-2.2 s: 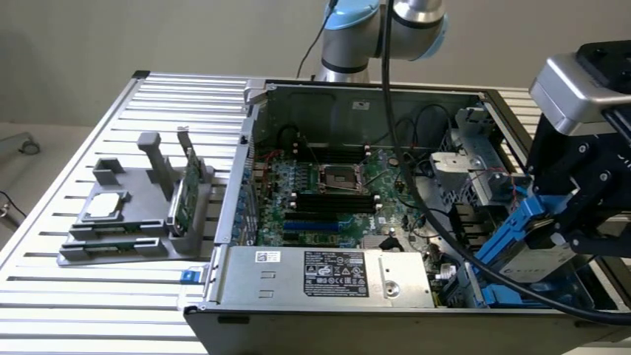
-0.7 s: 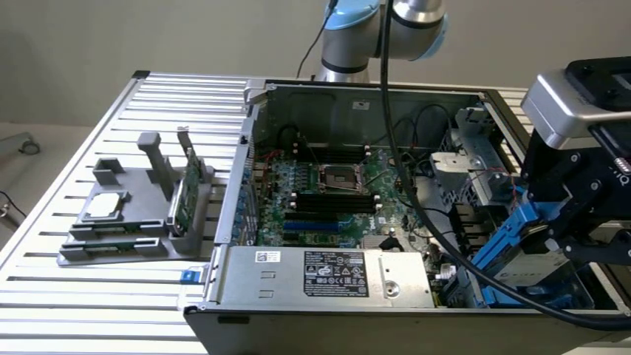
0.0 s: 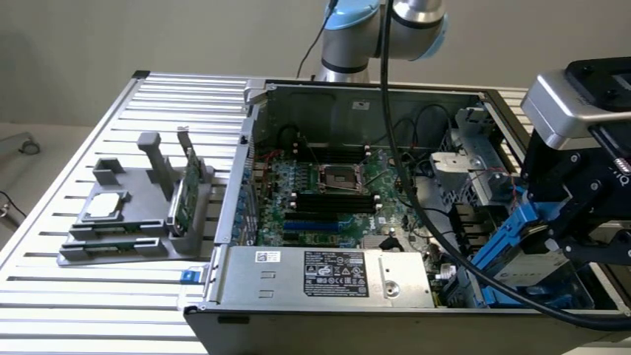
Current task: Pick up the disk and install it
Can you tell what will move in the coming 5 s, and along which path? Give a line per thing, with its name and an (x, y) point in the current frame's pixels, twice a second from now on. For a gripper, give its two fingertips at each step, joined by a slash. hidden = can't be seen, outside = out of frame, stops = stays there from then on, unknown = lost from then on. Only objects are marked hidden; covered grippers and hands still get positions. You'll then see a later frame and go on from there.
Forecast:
hard disk in blue caddy: (524, 248) (502, 272) (494, 282) stops
gripper: (522, 226)/(533, 248) (519, 219)/(538, 255) (518, 214)/(542, 259) (520, 211)/(544, 257) (520, 210)/(544, 256) (520, 210)/(544, 256) (520, 210)/(544, 256) (522, 218)/(539, 249) (527, 229)/(532, 238) (529, 231)/(530, 234) (528, 230)/(530, 234)

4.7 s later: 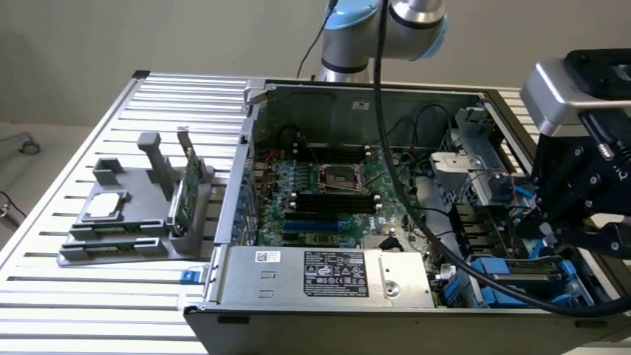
gripper: (528, 230)/(530, 234) (527, 227)/(531, 237) (526, 220)/(532, 244) (527, 219)/(531, 246) (529, 221)/(530, 247) (531, 224)/(529, 249) (533, 227)/(528, 251) (534, 231)/(527, 254) (536, 235)/(526, 256) (538, 239)/(525, 258) (541, 242)/(526, 260)

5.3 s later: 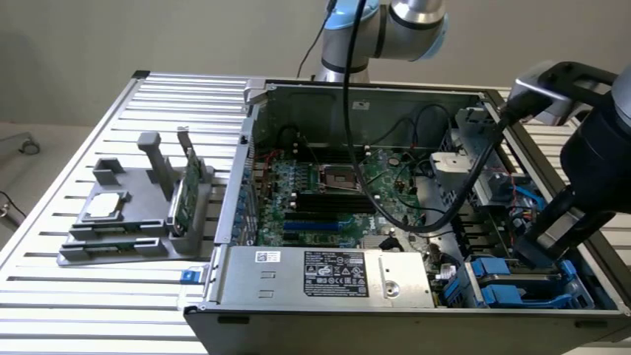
gripper: (543, 243)/(526, 260) (546, 246)/(527, 261) (546, 245)/(527, 260) (546, 245)/(527, 260) (546, 245)/(527, 260) (548, 247)/(527, 261) (551, 250)/(528, 262) (554, 253)/(528, 263) (554, 258)/(527, 265) (554, 263)/(526, 268) (554, 268)/(524, 270)

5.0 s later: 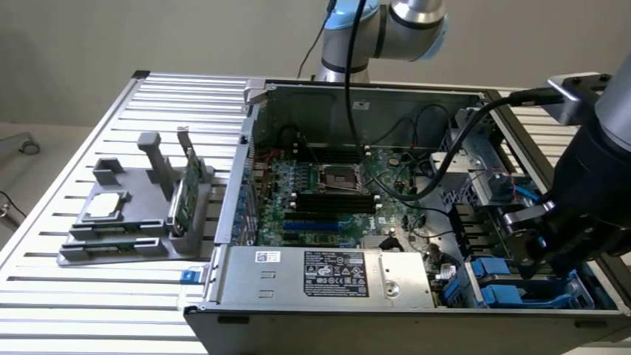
gripper: (554, 268)/(524, 270) (556, 269)/(525, 270) (557, 271)/(525, 271) (558, 270)/(526, 269) (559, 268)/(527, 266) (560, 267)/(528, 264) (559, 267)/(527, 264) (557, 265)/(525, 261) (556, 262)/(524, 258) stops

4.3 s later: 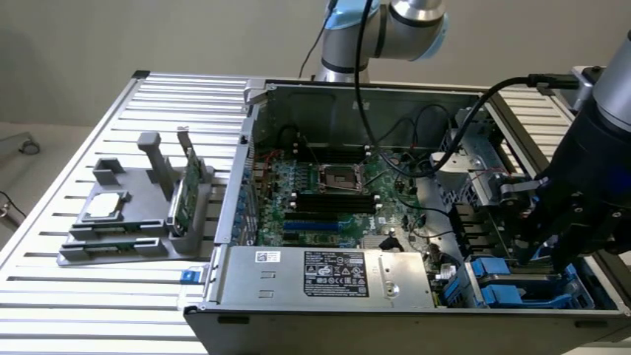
gripper: (555, 261)/(523, 257) (554, 260)/(522, 255) (559, 256)/(528, 251) (561, 253)/(530, 248) (562, 253)/(530, 247) (575, 253)/(543, 246) (577, 256)/(546, 249) (574, 261)/(542, 252) (570, 265)/(539, 254) (566, 267)/(535, 254) (561, 267)/(531, 253)

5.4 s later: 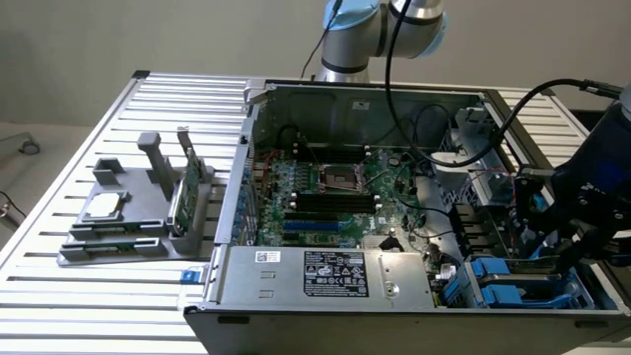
gripper: (559, 265)/(530, 251) (559, 264)/(529, 250) (561, 263)/(532, 249) (562, 264)/(533, 248) (560, 265)/(532, 249) (558, 263)/(530, 247) (555, 260)/(527, 244) (553, 256)/(526, 240) (555, 250)/(528, 234) (558, 247)/(531, 231) (559, 246)/(532, 230)

